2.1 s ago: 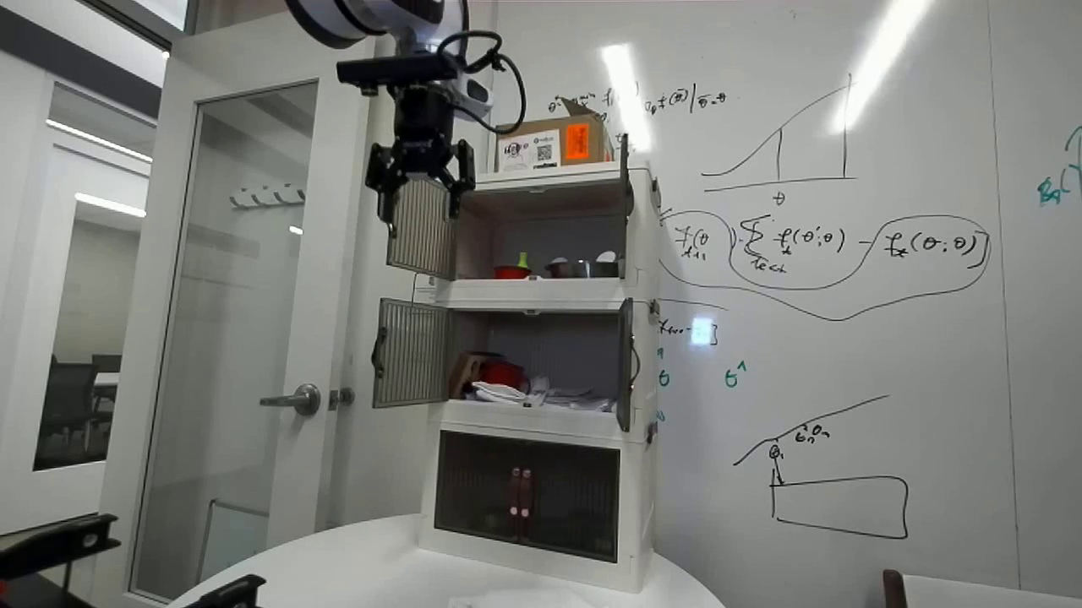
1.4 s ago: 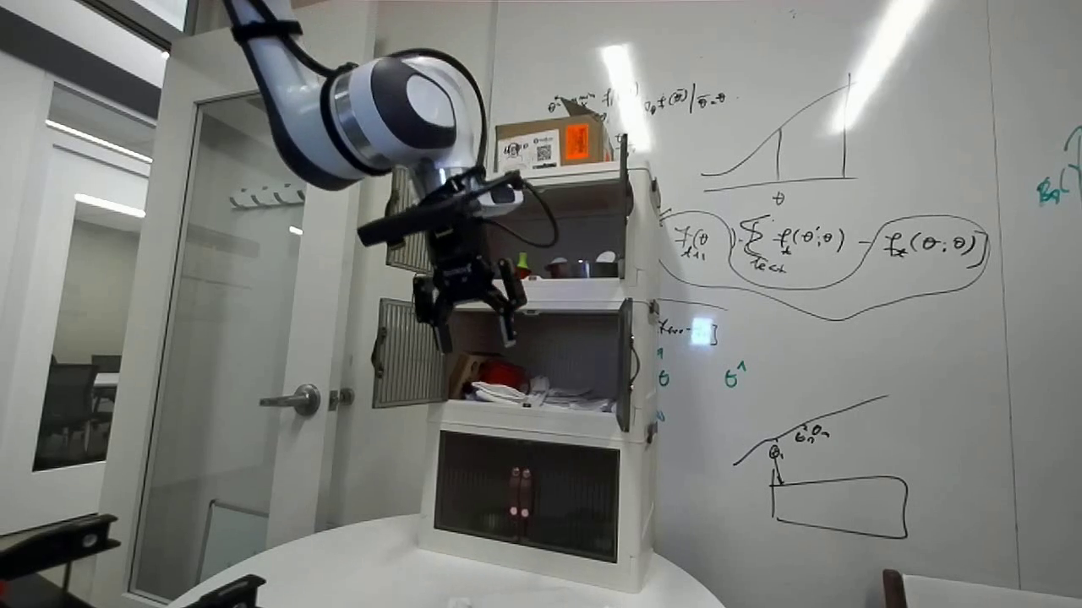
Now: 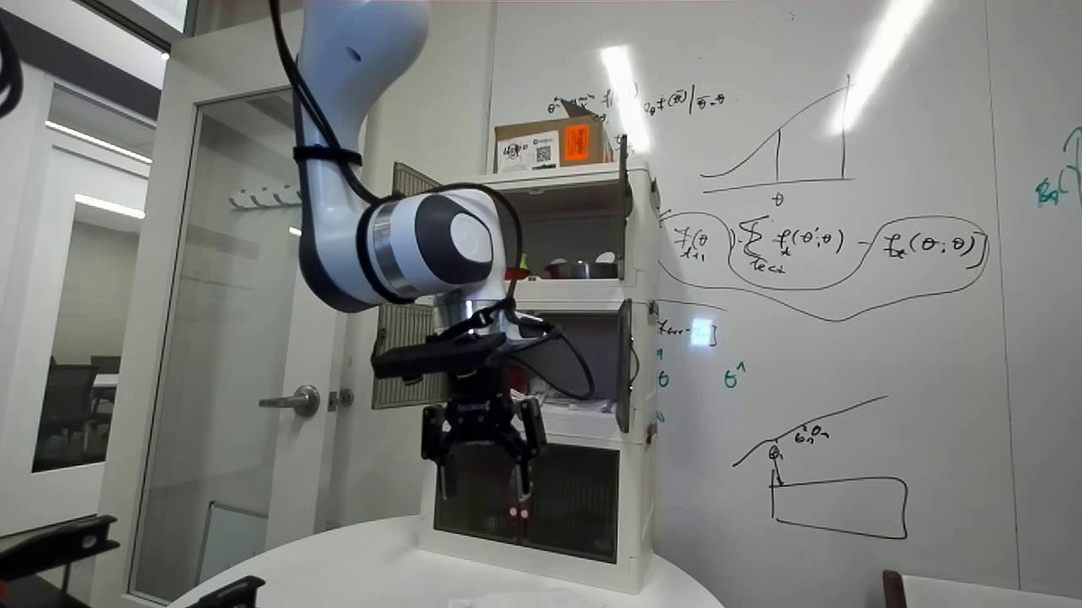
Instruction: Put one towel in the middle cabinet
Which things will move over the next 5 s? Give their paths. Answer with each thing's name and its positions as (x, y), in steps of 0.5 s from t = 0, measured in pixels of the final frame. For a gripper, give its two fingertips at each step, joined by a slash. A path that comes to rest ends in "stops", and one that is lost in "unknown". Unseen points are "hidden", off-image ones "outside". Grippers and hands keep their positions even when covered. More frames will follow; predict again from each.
gripper: (524, 498)/(456, 498) (546, 516)/(481, 522) (552, 573)/(486, 579) (552, 603)/outside outside outside outside outside outside outside outside

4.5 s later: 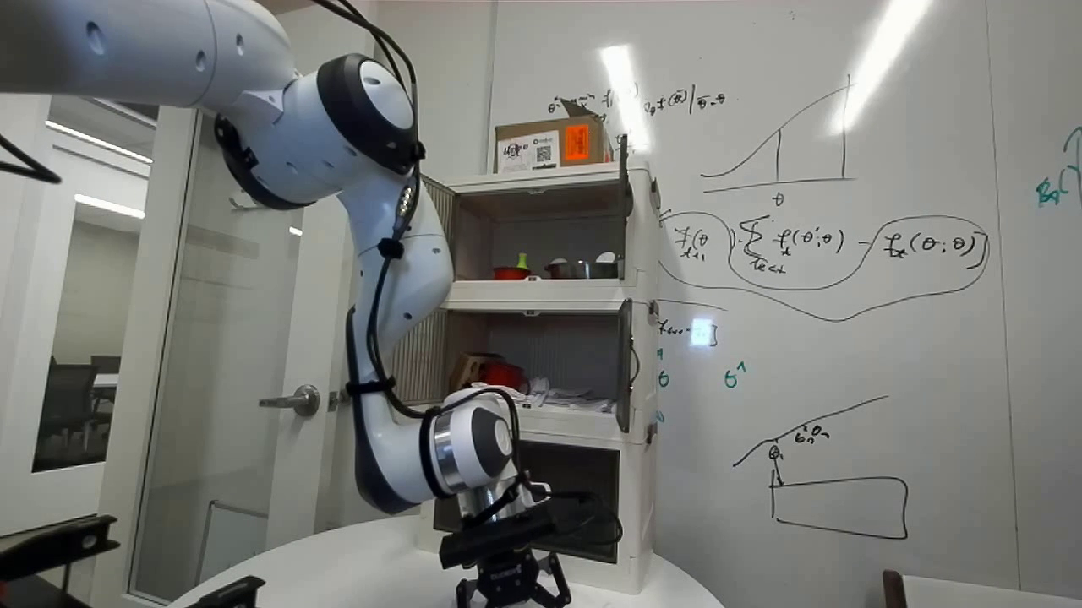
white towel with blue stripes: (524, 603) (534, 603) (539, 602) (536, 568) (527, 512) (519, 455) (546, 396) (560, 374) (570, 362) (571, 379) (571, 380)
gripper: outside outside outside (531, 603)/(527, 604) (528, 497)/(524, 496) (506, 426)/(504, 424) (526, 369)/(524, 367) (552, 328)/(550, 326) (549, 341)/(548, 339) (553, 373)/(551, 371) (554, 374)/(552, 372)

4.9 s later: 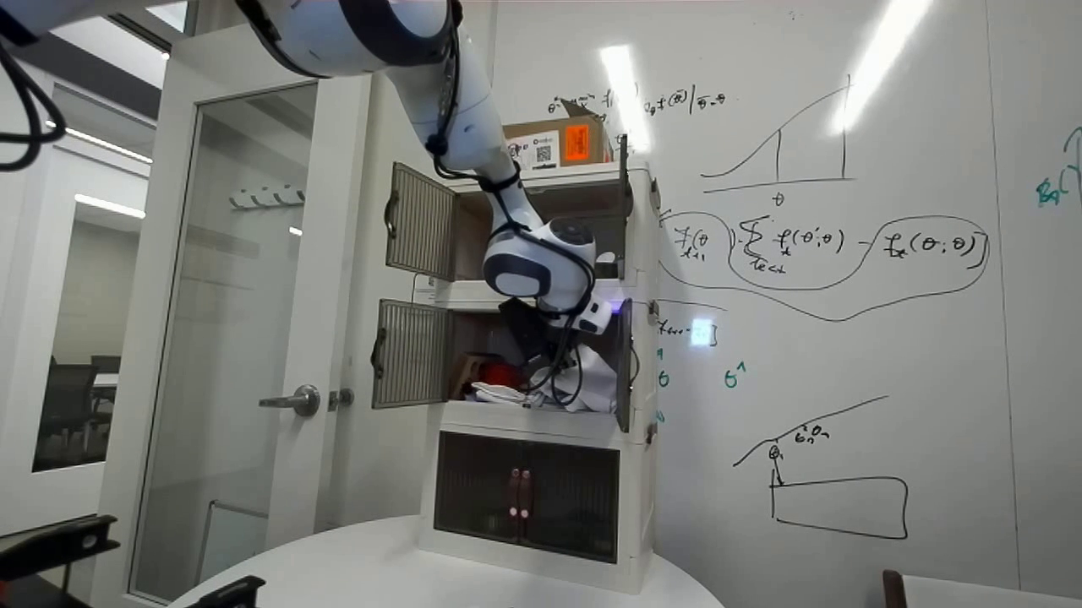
gripper: (554, 374)/(552, 371) (551, 375)/(550, 372) (545, 378)/(544, 376) (557, 369)/(555, 367) (560, 370)/(558, 368) (558, 374)/(556, 372) (561, 385)/(556, 380) (569, 389)/(552, 370) (577, 387)/(557, 361) (564, 400)/(541, 374) (572, 391)/(539, 374)

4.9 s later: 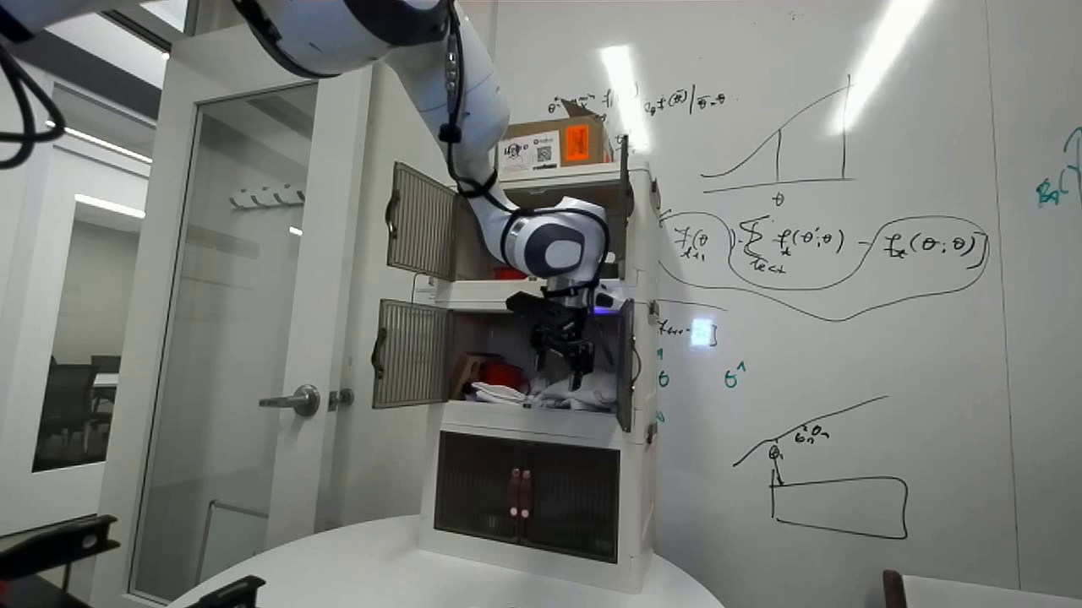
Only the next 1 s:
gripper: (572, 391)/(541, 373) (560, 391)/(517, 381) (559, 390)/(509, 387)

